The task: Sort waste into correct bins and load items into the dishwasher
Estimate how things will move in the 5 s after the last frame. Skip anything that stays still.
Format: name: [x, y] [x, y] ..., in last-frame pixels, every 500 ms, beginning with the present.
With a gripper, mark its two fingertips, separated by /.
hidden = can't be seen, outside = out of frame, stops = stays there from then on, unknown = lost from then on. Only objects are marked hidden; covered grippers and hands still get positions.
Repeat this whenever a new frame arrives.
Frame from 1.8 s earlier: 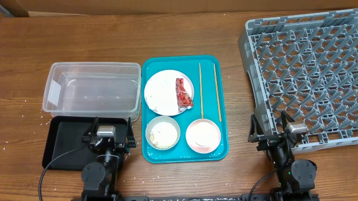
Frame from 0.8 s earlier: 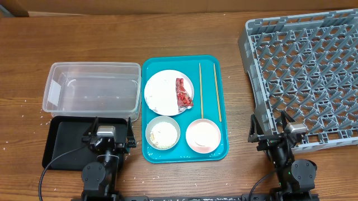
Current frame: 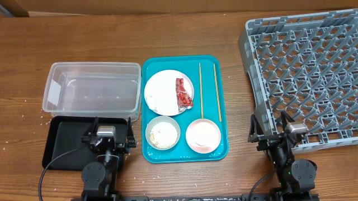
white cup: [203, 134] [203, 134] [203, 134] [203, 134] [203, 133] [200, 124] [195, 110] [192, 99] [198, 99] [256, 94] [296, 103]
robot's left gripper: [98, 118]/[129, 119] [98, 118]/[129, 119] [104, 111]/[136, 118] [116, 101]/[145, 99] [178, 119]/[200, 122] [191, 127]/[192, 127] [175, 97]/[175, 97] [184, 97]/[184, 97] [189, 101]/[190, 101] [166, 104]/[186, 101] [160, 105]/[182, 102]
robot's right gripper: [253, 115]/[281, 111] [253, 115]/[281, 111] [247, 121]/[272, 109] [249, 96]/[275, 96] [242, 98]/[267, 103] [242, 99]/[267, 103] [232, 98]/[253, 97] [196, 118]/[201, 98] [195, 113]/[198, 101] [255, 86]/[263, 86] [308, 106]/[322, 119]

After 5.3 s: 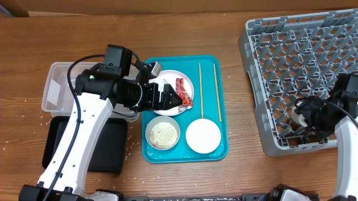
grey bowl: [163, 133] [163, 133] [163, 133] [162, 131] [154, 129] [136, 130] [118, 131] [109, 129] [106, 126] [107, 127] [102, 132]
white rice: [163, 135] [163, 135] [163, 135] [163, 134] [153, 135] [132, 142] [111, 149] [102, 152] stops
robot's left gripper: [160, 105]/[182, 102] [160, 107]/[181, 104] [160, 119]/[182, 120] [175, 129]/[182, 128] [175, 132]/[176, 132] [148, 118]/[148, 118] [117, 123]/[117, 123] [108, 121]/[108, 121] [105, 120]/[105, 120] [105, 121]/[105, 121] [107, 123]/[107, 123]
robot's right gripper: [298, 110]/[312, 124] [285, 87]/[304, 102] [253, 94]/[271, 99] [249, 96]/[267, 100] stops

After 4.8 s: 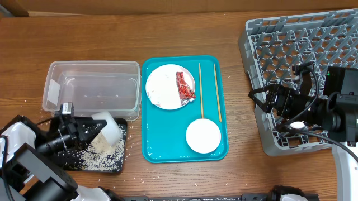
grey bowl: [108, 128] [93, 138] [97, 141] [132, 131] [143, 130] [155, 128] [160, 129] stops
crumpled white napkin: [163, 88] [163, 88] [163, 88] [163, 88] [163, 88] [163, 88] hidden [162, 94] hidden [120, 97] [117, 95]
robot's left gripper: [106, 122]/[106, 122] [108, 125]/[108, 125] [95, 135]/[95, 135] [148, 132]/[148, 132] [169, 135]/[174, 135] [159, 103]/[180, 103] [156, 93]/[174, 93] [162, 100]/[162, 100] [128, 78]/[128, 78] [125, 86]/[144, 83] [173, 89]/[185, 88]

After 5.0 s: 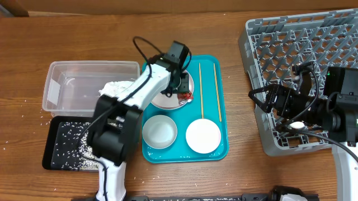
red wrapper: [183, 89] [177, 98] [123, 87] [129, 87] stops
robot's left gripper: [173, 89]/[185, 88] [173, 97]/[173, 97] [114, 85]/[115, 85] [93, 93]/[124, 85] [88, 125]/[124, 118] [81, 113]/[120, 115] [103, 124]/[134, 128] [110, 124]/[139, 128] stops
robot's right gripper: [249, 95]/[267, 100] [249, 95]/[267, 100] [249, 95]/[268, 100] [253, 93]/[275, 99] [253, 92]/[275, 98] [253, 92]/[275, 98] [253, 92]/[275, 98] [253, 92]/[275, 98] [253, 92]/[275, 98] [209, 103]/[235, 96] [196, 98]/[210, 97]

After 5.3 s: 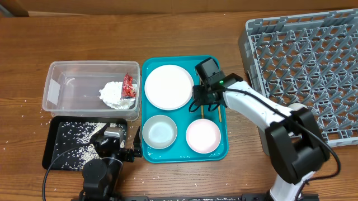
wooden chopstick: [201, 92] [201, 92] [211, 71] [238, 57] [266, 57] hidden hidden hidden hidden hidden hidden
wooden chopstick: [217, 93] [217, 93] [217, 93] [217, 93] [217, 93] [217, 93] [217, 93] [217, 93] [217, 93] [214, 95] [252, 66]
robot's right gripper: [196, 98]/[205, 97] [201, 104]/[205, 104] [208, 106]/[208, 106] [264, 65]/[264, 65] [268, 76]/[271, 76] [216, 88]/[224, 86] [214, 106]/[221, 105] [218, 112]/[218, 112] [213, 94]/[222, 93] [216, 104]/[217, 104] [256, 67]/[256, 67]

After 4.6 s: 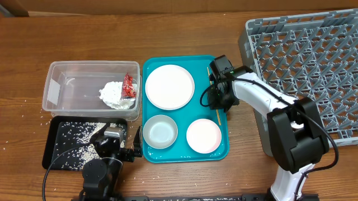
wooden chopstick: [214, 96] [261, 59] hidden hidden hidden hidden hidden hidden hidden hidden hidden
small pink plate: [204, 136] [204, 136] [204, 136] [204, 136] [204, 136] [205, 135] [217, 120] [268, 62] [287, 61] [297, 74] [293, 77]
robot's right gripper: [216, 105]/[217, 105] [267, 66]/[267, 66] [259, 79]/[268, 76] [214, 101]/[222, 98] [214, 130]/[223, 128] [216, 130]/[222, 129] [226, 121]/[227, 121] [283, 63]/[283, 63] [324, 70]/[324, 70] [311, 81]/[311, 81] [301, 80]/[301, 80]

